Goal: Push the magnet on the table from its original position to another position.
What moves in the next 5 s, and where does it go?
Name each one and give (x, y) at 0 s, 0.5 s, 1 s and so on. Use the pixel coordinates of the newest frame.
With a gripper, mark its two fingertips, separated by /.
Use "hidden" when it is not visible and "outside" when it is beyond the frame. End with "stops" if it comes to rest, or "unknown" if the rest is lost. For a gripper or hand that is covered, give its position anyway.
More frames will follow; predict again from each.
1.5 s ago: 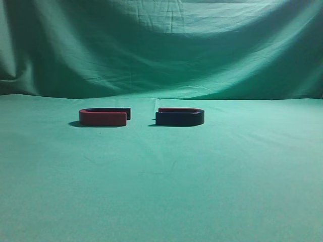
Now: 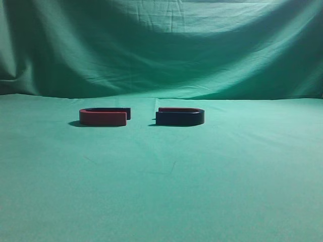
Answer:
dark blue and red horseshoe magnet: (180, 116) (180, 116) (180, 116) (180, 116) (176, 116) (171, 116) (166, 116) (157, 117) (149, 117) stops
robot's right gripper: outside outside outside (277, 32)/(277, 32) (233, 97)/(233, 97) (218, 118)/(218, 118) (197, 119)/(197, 119) (181, 117)/(181, 117) (187, 85)/(187, 85) outside outside

